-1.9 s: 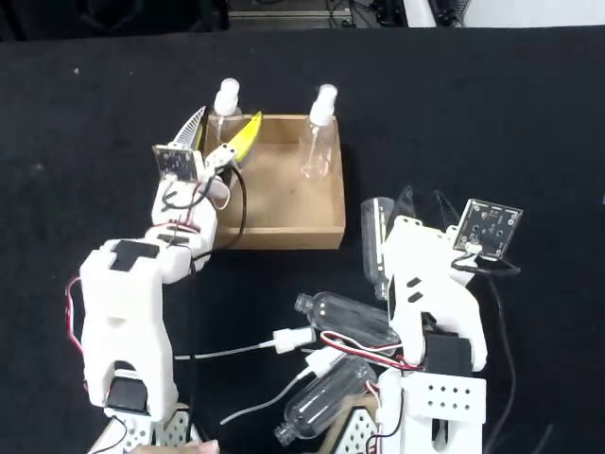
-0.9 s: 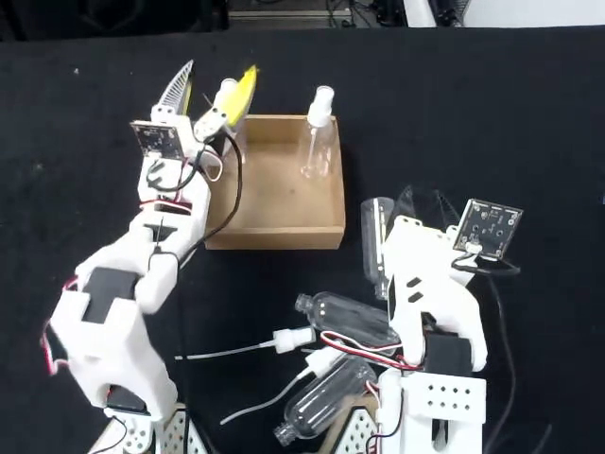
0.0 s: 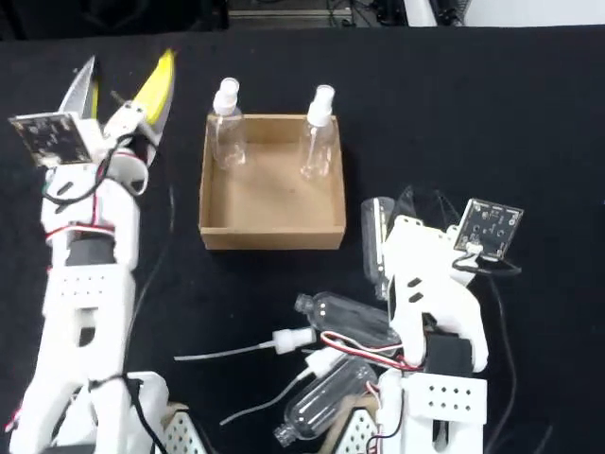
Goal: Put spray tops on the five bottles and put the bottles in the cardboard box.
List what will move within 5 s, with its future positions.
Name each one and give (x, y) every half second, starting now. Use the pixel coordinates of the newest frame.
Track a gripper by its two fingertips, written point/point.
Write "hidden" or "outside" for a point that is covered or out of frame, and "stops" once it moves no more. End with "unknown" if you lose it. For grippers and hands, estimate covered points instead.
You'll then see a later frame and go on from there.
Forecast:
clear plastic bottle: (381, 246) (381, 246) (381, 246) (381, 246) (381, 246) (388, 241) (401, 233) (450, 262) (476, 281) (470, 282) (470, 286)
left gripper: (95, 56)/(171, 50) (86, 190)/(153, 176) (108, 246)/(170, 236) (112, 253)/(170, 245) stops
right gripper: (410, 185)/(437, 190) (410, 185)/(437, 190) (405, 203)/(432, 206) (391, 228)/(423, 228) (374, 225)/(416, 225) (374, 236)/(413, 235) (386, 235)/(422, 236) (437, 251)/(472, 262) (468, 254)/(503, 276) (472, 248)/(499, 284) (471, 262)/(487, 302)

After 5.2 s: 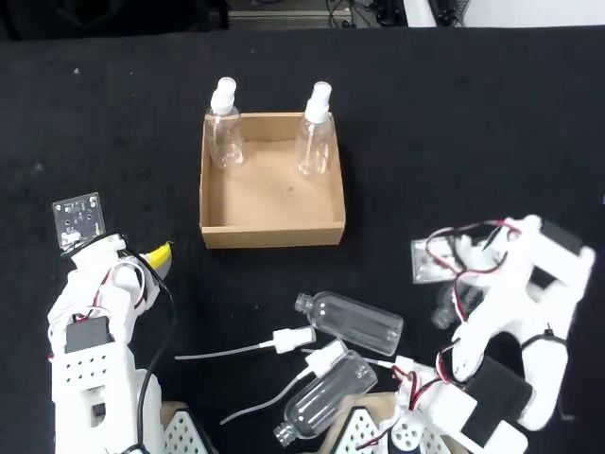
clear plastic bottle: (471, 290) (456, 296) (499, 282) (500, 282) (502, 281) (509, 269) (533, 277) (558, 284) (565, 290) (564, 292) (560, 300)
left gripper: (113, 252)/(170, 243) (113, 252)/(170, 243) (113, 252)/(170, 243) (113, 252)/(170, 243) (113, 252)/(170, 243) (118, 254)/(173, 247) (182, 287)/(218, 307) (247, 320)/(263, 366) (280, 333)/(286, 380) (288, 333)/(295, 371) (287, 336)/(293, 353)
right gripper: (467, 272)/(482, 306) (463, 282)/(458, 316) (482, 286)/(517, 282) (483, 285)/(518, 280) (485, 285)/(519, 278) (491, 276)/(526, 268) (515, 280)/(551, 278) (540, 285)/(576, 288) (547, 290)/(584, 295) (546, 292)/(583, 297) (542, 300)/(579, 304)

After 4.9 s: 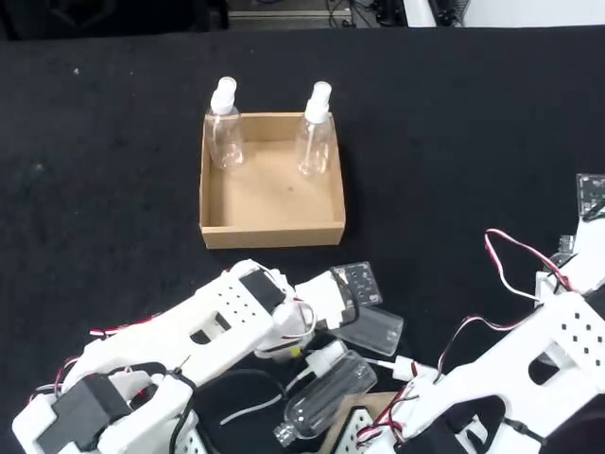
clear plastic bottle: (560, 300) (560, 300) (560, 300) (560, 300) (560, 300) (560, 300) (480, 261) (379, 212) (335, 200) (327, 213) (330, 218)
white spray top with tube: hidden hidden hidden hidden hidden hidden hidden (108, 102) (159, 102) (244, 102) (300, 128)
left gripper: (291, 336)/(298, 353) (270, 336)/(272, 353) (260, 335)/(259, 362) (265, 335)/(261, 380) (264, 347)/(261, 372) (247, 309)/(245, 324) (185, 222)/(199, 227) (112, 126)/(146, 120) (136, 87)/(177, 82) (225, 86)/(265, 88) (285, 101)/(331, 119)
right gripper: (542, 300)/(579, 304) (542, 300)/(579, 304) (542, 300)/(579, 304) (542, 300)/(579, 304) (542, 300)/(579, 304) (542, 300)/(579, 304) (457, 261)/(497, 258) (352, 212)/(395, 201) (305, 197)/(350, 182) (296, 205)/(342, 188) (300, 207)/(346, 190)

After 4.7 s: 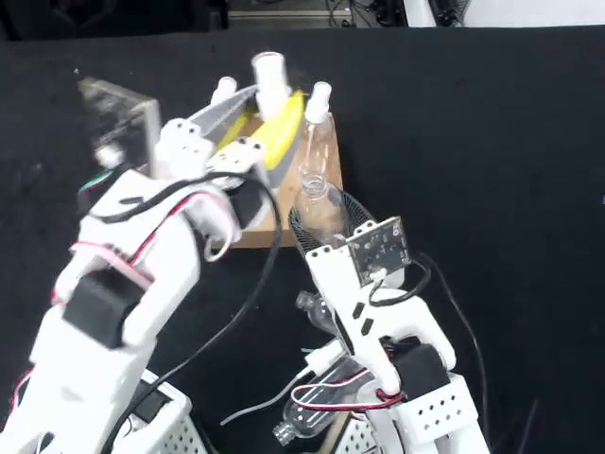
clear plastic bottle: (324, 218) (334, 218) (380, 210) (436, 199) (469, 186) (487, 176) (523, 203) (521, 219) (524, 227) (528, 229) (531, 232)
white spray top with tube: (278, 102) (314, 145) (387, 157) (461, 147) (498, 132) (510, 123) (553, 157) (548, 178) (542, 186) (550, 190) (558, 194)
left gripper: (260, 86)/(300, 91) (301, 111)/(352, 138) (208, 65)/(270, 80) (98, 82)/(154, 68) (68, 156)/(111, 130) (83, 197)/(122, 173) (97, 197)/(135, 173) stops
right gripper: (293, 208)/(338, 190) (305, 206)/(351, 189) (357, 191)/(405, 185) (417, 168)/(470, 174) (450, 152)/(503, 162) (470, 153)/(515, 161) (512, 176)/(553, 193) (512, 191)/(553, 207) (512, 196)/(556, 212) (518, 196)/(565, 216) (523, 196)/(574, 219)

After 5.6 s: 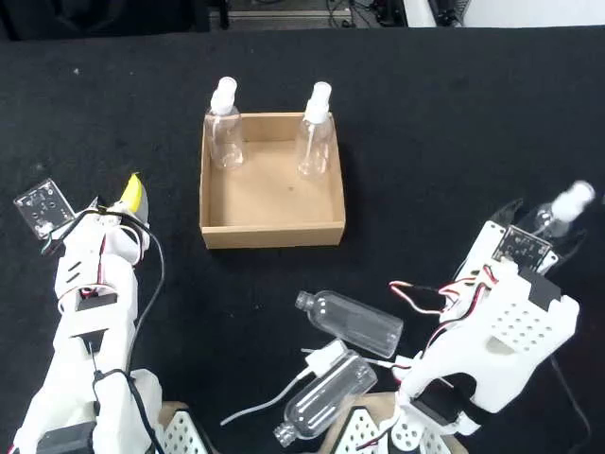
clear plastic bottle: (535, 236) (535, 236) (535, 236) (537, 238) (541, 239) (541, 239) (540, 239) (538, 237) (536, 235) (534, 234) (515, 228)
white spray top with tube: (566, 206) (566, 207) (566, 207) (570, 209) (576, 211) (576, 210) (574, 209) (569, 208) (569, 210) (566, 208) (544, 201)
right gripper: (523, 199)/(586, 231) (522, 202)/(583, 235) (528, 196)/(591, 229) (531, 200)/(593, 235) (534, 206)/(595, 242) (537, 202)/(598, 237) (540, 198)/(597, 232) (539, 197)/(585, 223) (537, 197)/(581, 223) (533, 200)/(577, 223) (516, 192)/(558, 213)

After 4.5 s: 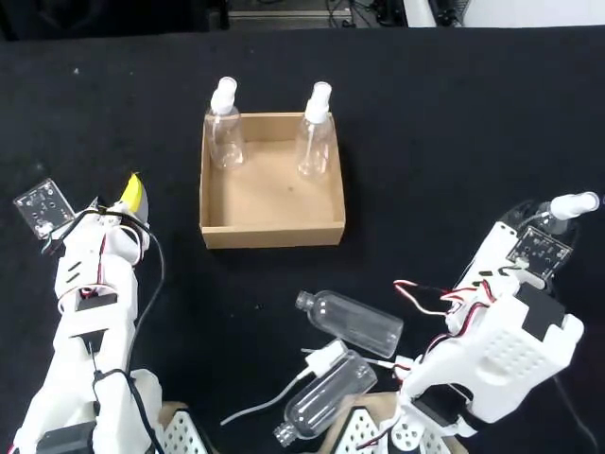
clear plastic bottle: (534, 234) (515, 228) (448, 183) (359, 159) (315, 166) (306, 174) (303, 176) stops
white spray top with tube: (566, 208) (544, 201) (472, 148) (372, 116) (320, 130) (314, 140) (310, 143) (306, 145) stops
right gripper: (533, 200)/(577, 223) (516, 192)/(558, 213) (436, 149)/(488, 158) (333, 133)/(386, 126) (285, 139)/(333, 130) (279, 152)/(323, 145) (277, 157)/(320, 149) (275, 161)/(316, 153) stops

